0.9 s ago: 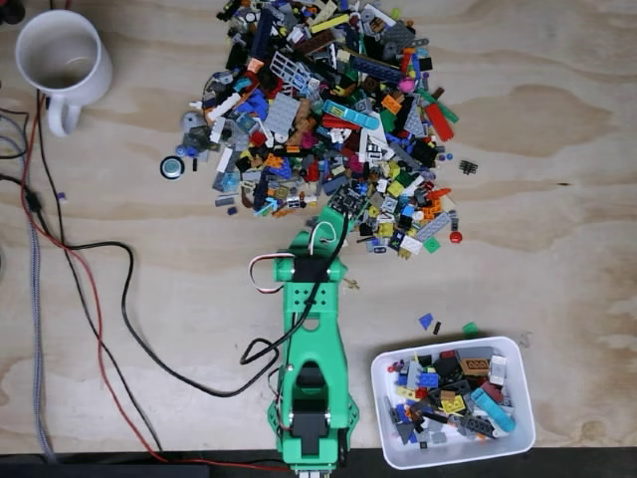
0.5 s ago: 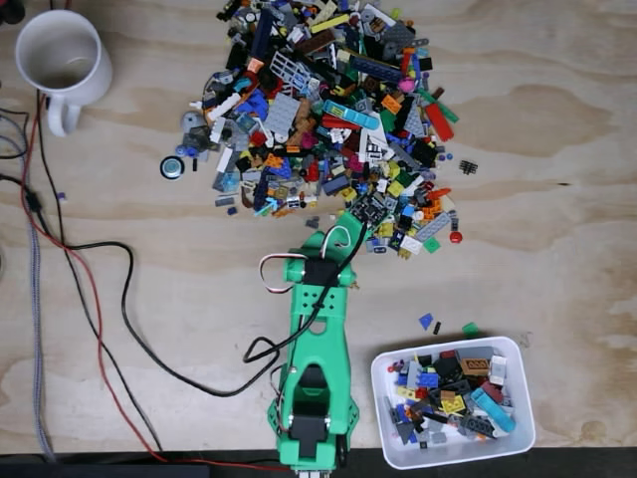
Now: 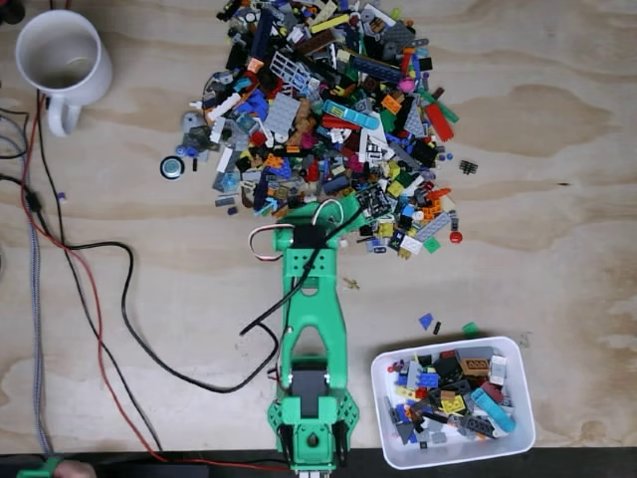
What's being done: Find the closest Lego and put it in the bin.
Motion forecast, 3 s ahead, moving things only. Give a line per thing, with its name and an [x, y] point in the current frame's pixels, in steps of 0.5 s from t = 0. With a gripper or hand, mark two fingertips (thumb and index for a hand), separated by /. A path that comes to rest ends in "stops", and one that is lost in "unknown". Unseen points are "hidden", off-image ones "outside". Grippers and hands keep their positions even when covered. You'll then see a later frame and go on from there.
human hand: [60, 472]/[48, 476] [62, 459]/[46, 470] [63, 459]/[48, 471] [60, 465]/[48, 474] outside outside outside
gripper: [319, 243]/[316, 229] [315, 235]/[315, 223] [314, 235]/[314, 226] [312, 236]/[312, 233] [362, 263]/[362, 259] [463, 360]/[464, 355] [474, 382]/[476, 367]

